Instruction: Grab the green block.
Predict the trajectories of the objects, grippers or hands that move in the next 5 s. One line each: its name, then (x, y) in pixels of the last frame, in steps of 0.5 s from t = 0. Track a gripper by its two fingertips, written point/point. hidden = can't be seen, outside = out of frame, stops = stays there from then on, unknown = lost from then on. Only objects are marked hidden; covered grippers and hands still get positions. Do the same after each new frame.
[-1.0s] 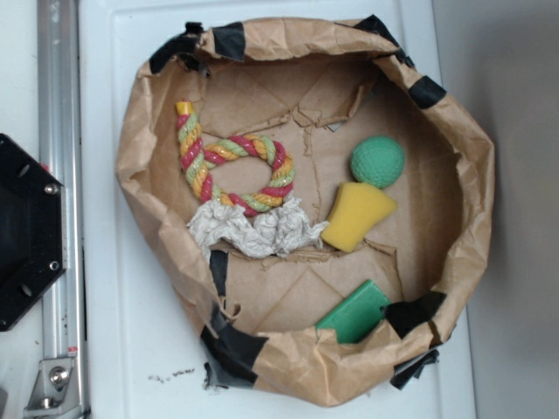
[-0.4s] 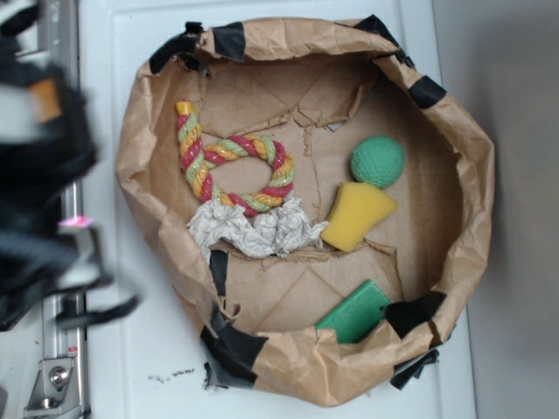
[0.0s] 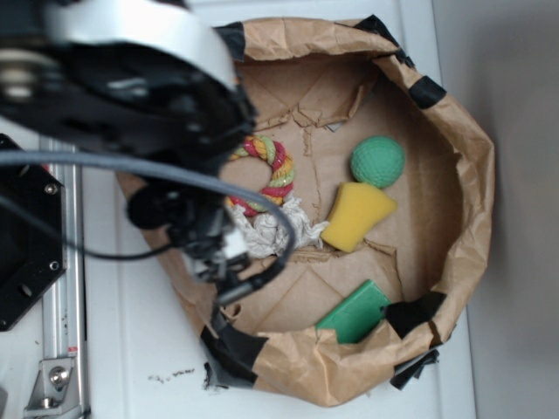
green block: (354, 316) (354, 316) (354, 316) (354, 316) (341, 317) (325, 317) hidden (309, 290) stops
green ball: (377, 161) (377, 161) (377, 161) hidden (322, 175) (318, 180) (316, 182) (316, 182) hidden hidden (314, 187)
crumpled white paper: (255, 229) (255, 229) (255, 229) (255, 229) hidden hidden hidden hidden (223, 196) hidden (240, 182)
black gripper: (205, 135)/(192, 201) (282, 163)/(271, 228) (338, 182)/(324, 247) (366, 190)/(338, 252) (354, 233)/(326, 291) (319, 263)/(306, 323) (293, 275)/(288, 332) (285, 199)/(280, 262) (293, 144)/(288, 218) (311, 195)/(306, 262) (301, 240)/(293, 306)

